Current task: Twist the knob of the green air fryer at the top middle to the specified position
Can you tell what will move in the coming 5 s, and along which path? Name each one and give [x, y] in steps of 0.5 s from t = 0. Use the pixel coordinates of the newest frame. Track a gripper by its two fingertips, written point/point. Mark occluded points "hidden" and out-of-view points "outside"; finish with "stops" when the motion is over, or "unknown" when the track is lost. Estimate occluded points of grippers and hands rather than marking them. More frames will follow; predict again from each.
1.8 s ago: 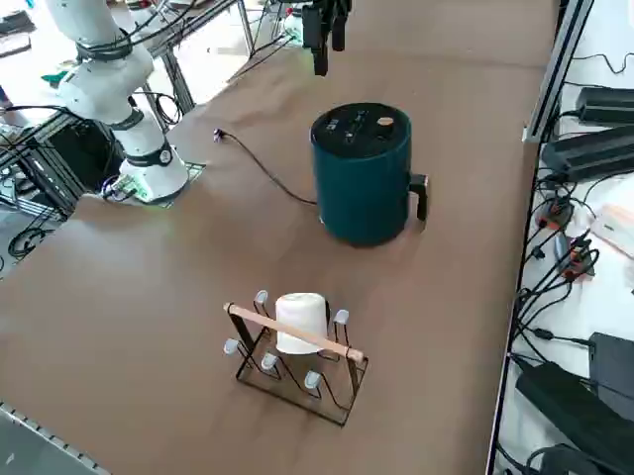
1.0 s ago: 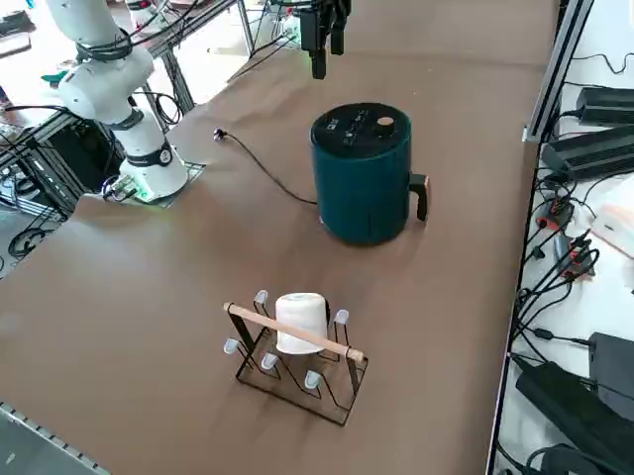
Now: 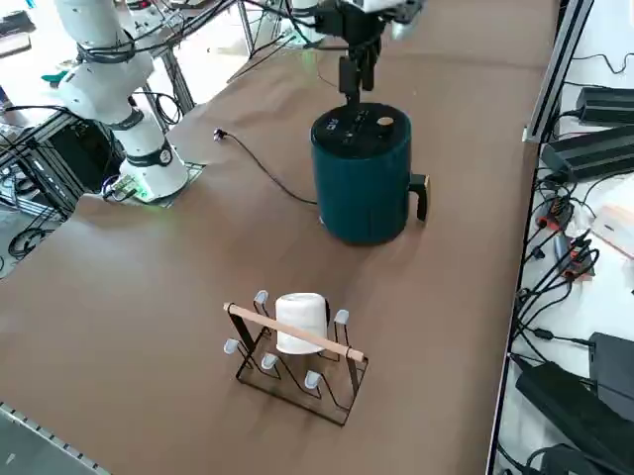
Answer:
black robot gripper: [354, 112]/[368, 89] [363, 122]/[375, 99] [372, 132]/[383, 109] [380, 139]/[389, 117] [382, 135]/[388, 120] [383, 134]/[387, 120] [384, 134]/[386, 120] [384, 134]/[385, 120] [387, 132]/[382, 120] [390, 130]/[379, 121] [394, 129]/[377, 121]

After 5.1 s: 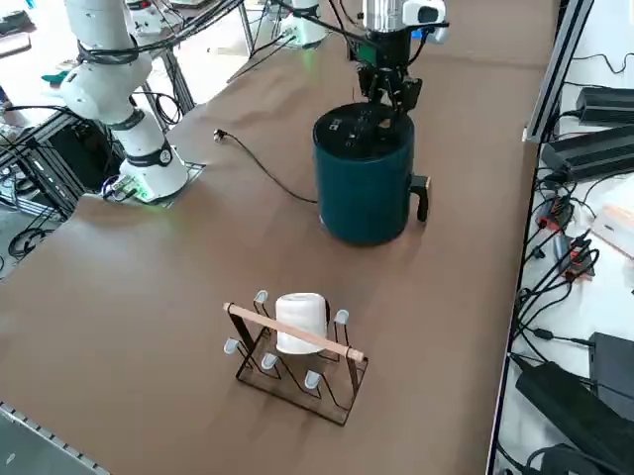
black robot gripper: [395, 129]/[376, 122] [399, 130]/[373, 121] [402, 131]/[371, 120] [405, 133]/[368, 119] [389, 110]/[365, 92] [370, 88]/[363, 67] [352, 75]/[360, 52] [340, 71]/[355, 47] [329, 66]/[349, 41] [323, 67]/[347, 41] [323, 71]/[347, 47]

